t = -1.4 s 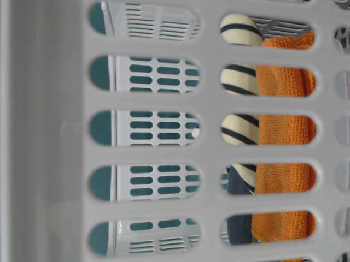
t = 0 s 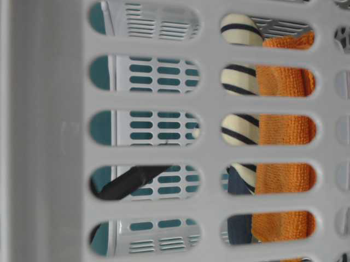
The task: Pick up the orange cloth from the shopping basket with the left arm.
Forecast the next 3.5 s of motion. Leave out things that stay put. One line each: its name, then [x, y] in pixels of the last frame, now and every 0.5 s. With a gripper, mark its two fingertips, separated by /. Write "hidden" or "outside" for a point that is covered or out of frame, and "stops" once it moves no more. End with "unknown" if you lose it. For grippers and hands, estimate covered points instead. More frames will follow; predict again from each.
orange cloth: [290, 148] [287, 150] [285, 152] [189, 146] [46, 136] hidden hidden hidden
robot gripper: [180, 156]/[167, 143] [224, 160]/[214, 149] [268, 165]/[262, 156] [294, 168]/[290, 159] outside outside outside outside

